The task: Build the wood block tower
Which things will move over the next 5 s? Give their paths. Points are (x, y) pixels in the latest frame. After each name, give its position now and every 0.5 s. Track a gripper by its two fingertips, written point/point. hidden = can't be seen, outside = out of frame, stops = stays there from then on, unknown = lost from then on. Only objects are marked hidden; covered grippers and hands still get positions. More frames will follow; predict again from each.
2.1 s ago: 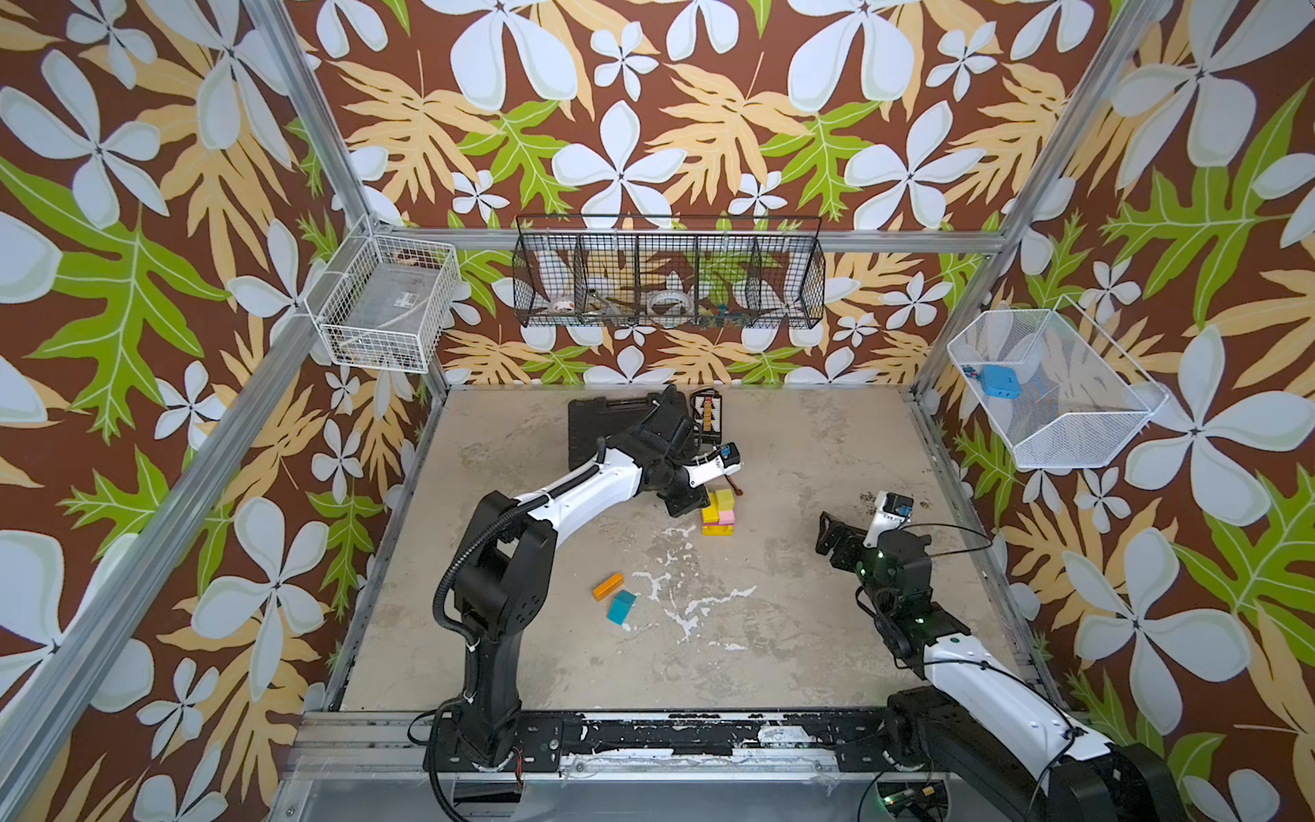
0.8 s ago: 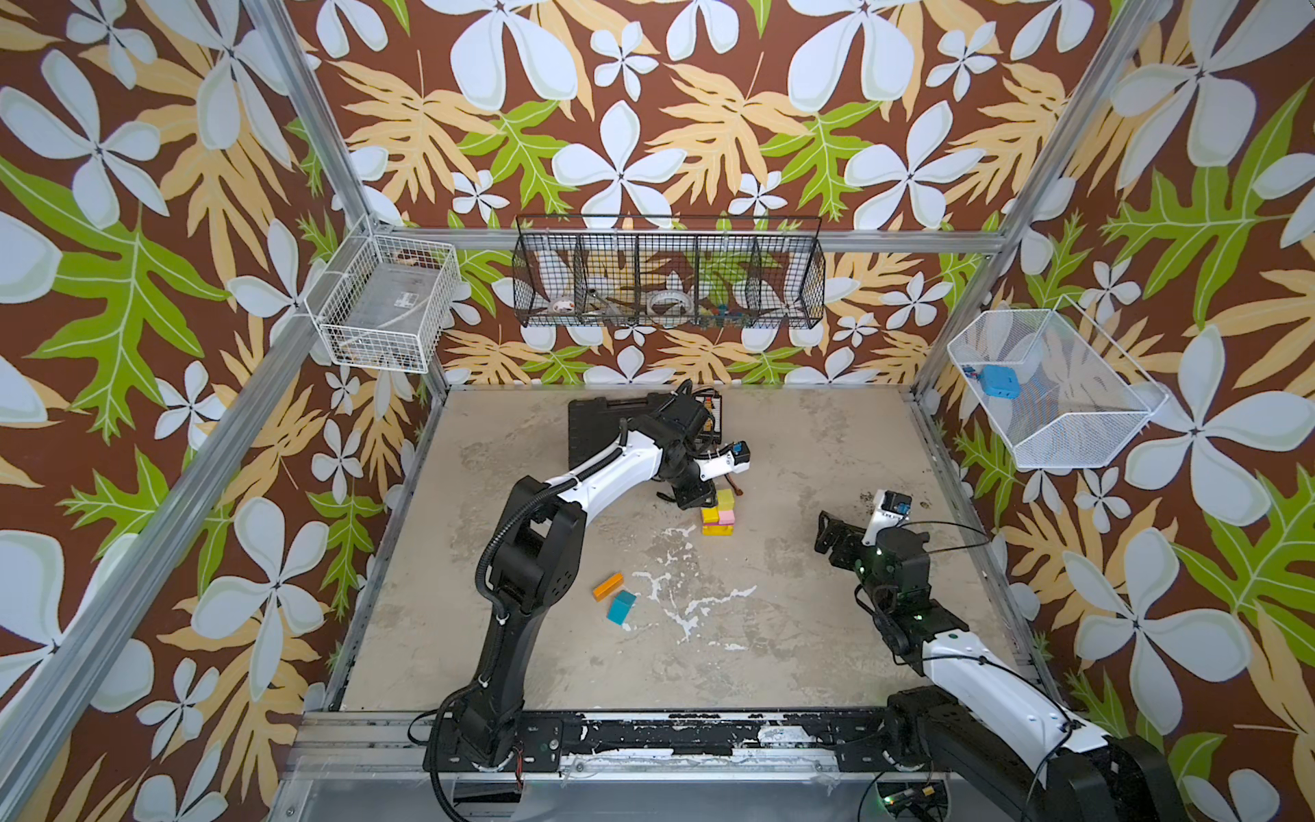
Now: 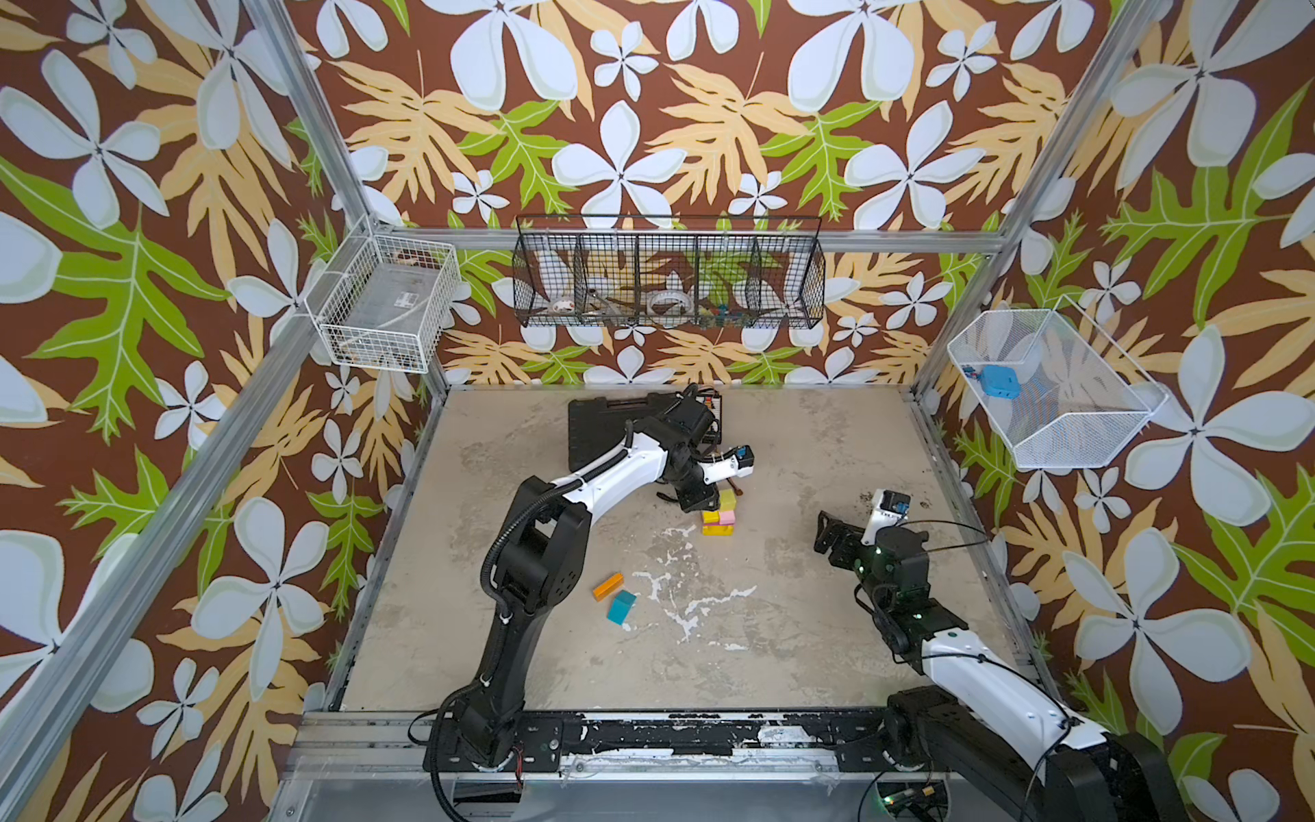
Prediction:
robot's left gripper: (713, 495)/(718, 508) (708, 484)/(721, 519) (707, 461)/(725, 507) (522, 507)/(578, 502) (458, 555)/(506, 524) (450, 563)/(488, 524) (459, 560)/(498, 523) stops
robot's right gripper: (821, 514)/(866, 527) (821, 514)/(866, 527) (820, 514)/(866, 526) (814, 512)/(860, 523) (684, 565)/(724, 540) (618, 588)/(654, 564) (605, 592)/(637, 570) (595, 586)/(629, 564) (579, 592)/(615, 566) (580, 582)/(609, 562) (576, 592)/(608, 569)

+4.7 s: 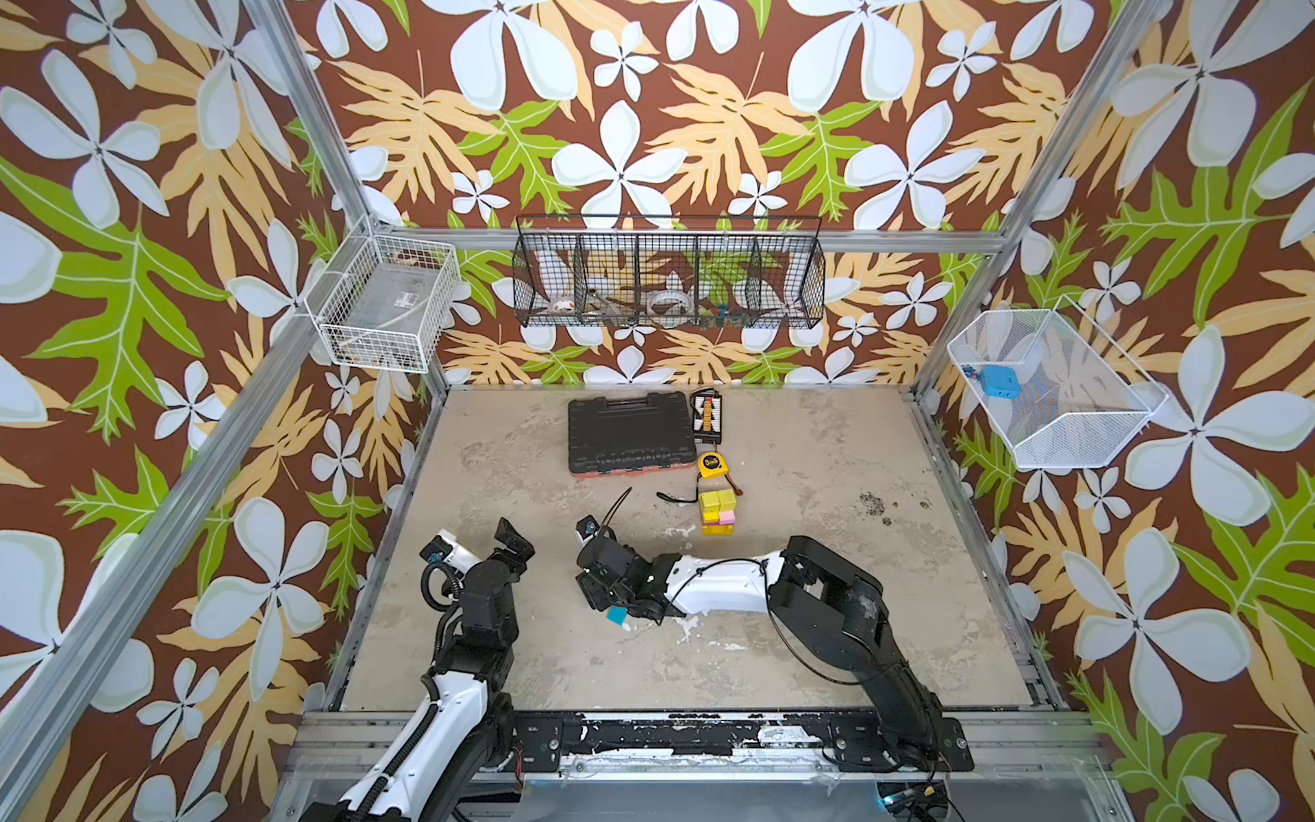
robot's left gripper: (463, 557)/(502, 521) (464, 557)/(503, 521) (466, 555)/(505, 519) (475, 551)/(516, 519) (504, 535)/(547, 518) stops
robot's right gripper: (581, 582)/(609, 563) (578, 592)/(608, 570) (583, 589)/(609, 571) (589, 579)/(613, 563) (674, 506)/(700, 499) (710, 492)/(736, 489) (706, 489)/(732, 485) (705, 492)/(730, 487) (703, 492)/(731, 488) stops

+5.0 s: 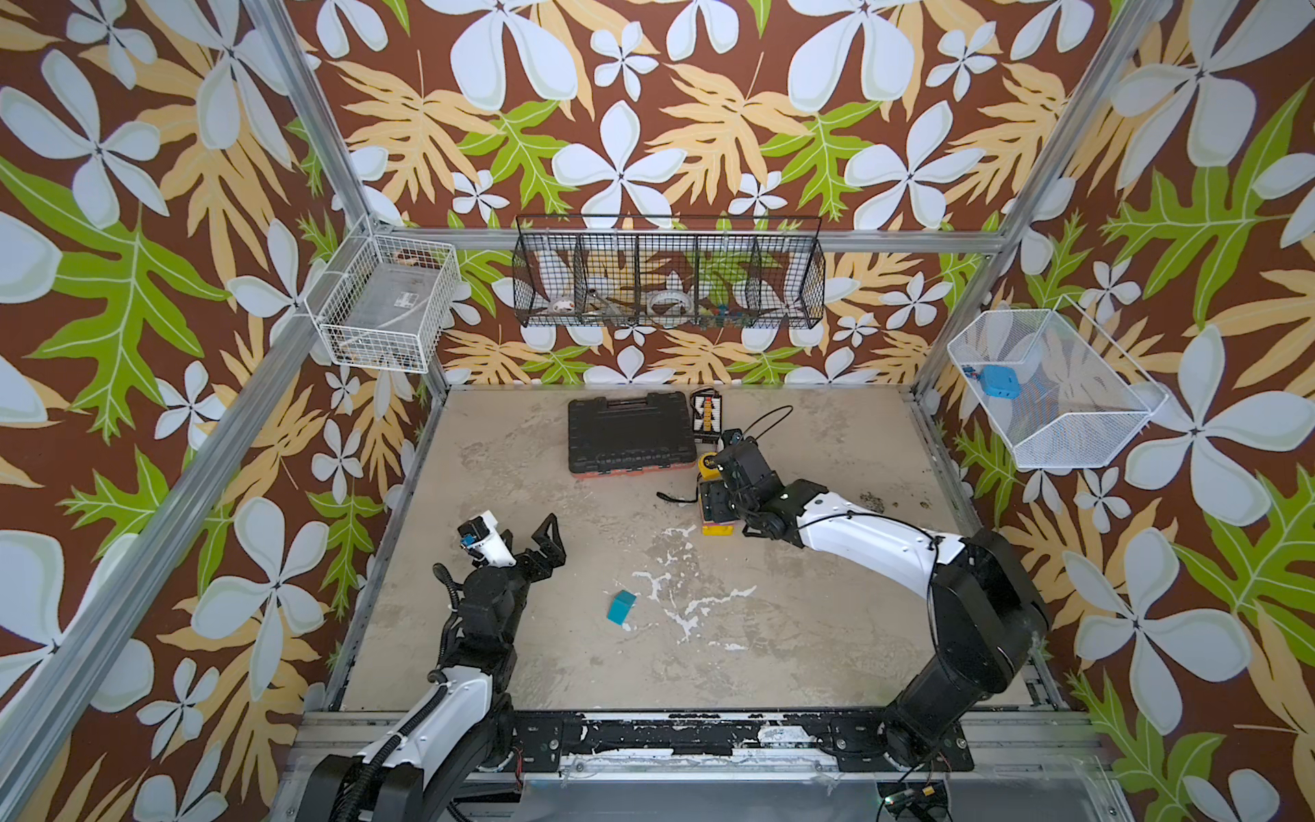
teal wooden block: (621, 606) (621, 606) hidden hidden hidden hidden hidden hidden (639, 577) (699, 540) (690, 518)
robot's right gripper: (704, 494)/(742, 488) (681, 528)/(726, 514) (602, 600)/(643, 582) (600, 600)/(641, 584) (619, 605)/(655, 591) (620, 606)/(645, 596) (618, 607)/(637, 598) (618, 605)/(630, 599) (634, 584)/(646, 577) (691, 550)/(702, 542) (686, 529)/(696, 518)

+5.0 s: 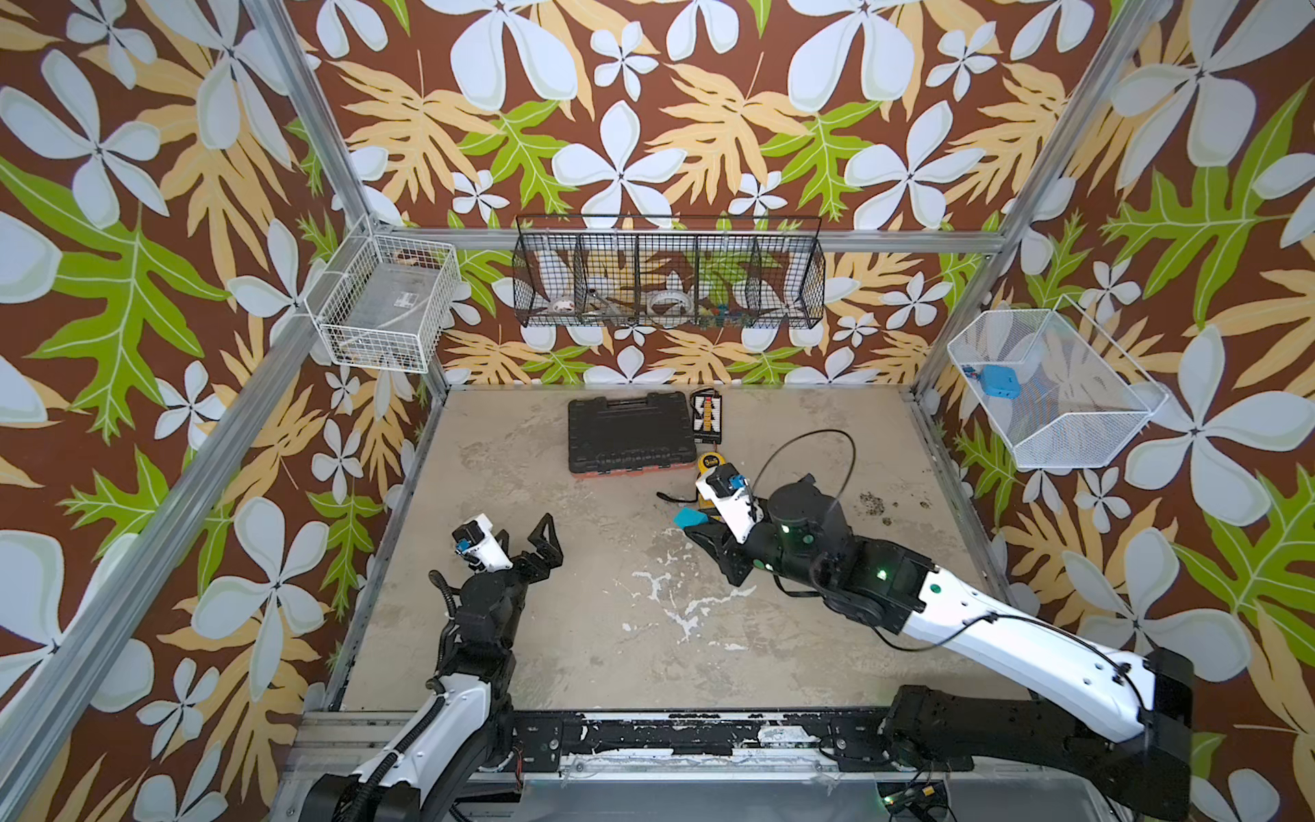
teal wooden block: (690, 518) (699, 499) (713, 499) (714, 494) stops
robot's left gripper: (504, 531)/(546, 516) (502, 529)/(545, 514) (543, 525)/(585, 527) (568, 521)/(607, 532) stops
robot's right gripper: (686, 529)/(696, 518) (699, 509)/(704, 498) (714, 510)/(716, 497) (724, 493)/(723, 480) stops

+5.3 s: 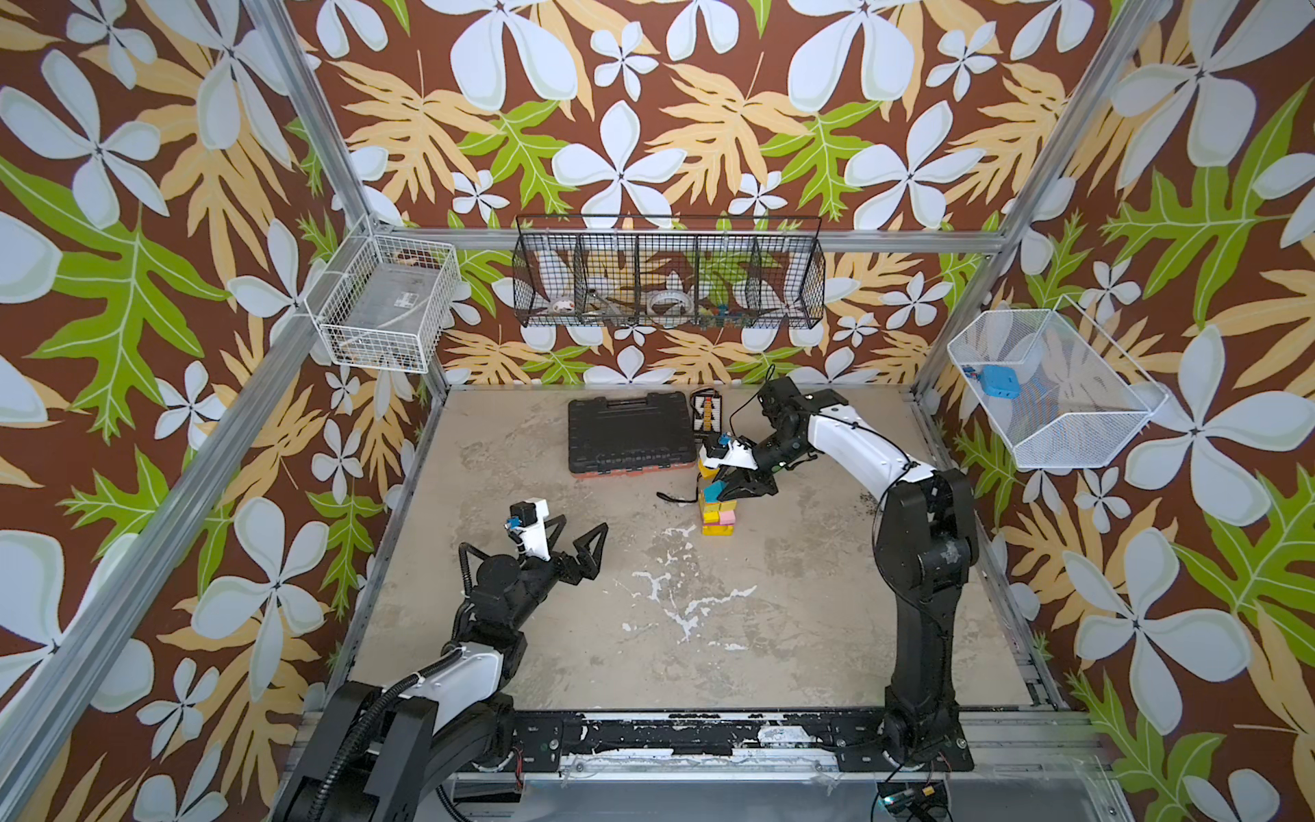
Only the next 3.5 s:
robot's left gripper: (564, 517)/(605, 525) (564, 517)/(605, 525) (562, 517)/(603, 523) (541, 514)/(585, 512) (489, 499)/(539, 482) (472, 490)/(527, 475) (478, 506)/(534, 497) (487, 492)/(543, 486)
robot's right gripper: (718, 500)/(714, 485) (720, 510)/(711, 467) (726, 497)/(727, 443) (817, 448)/(869, 429) (855, 493)/(909, 504) (831, 499)/(881, 500) stops

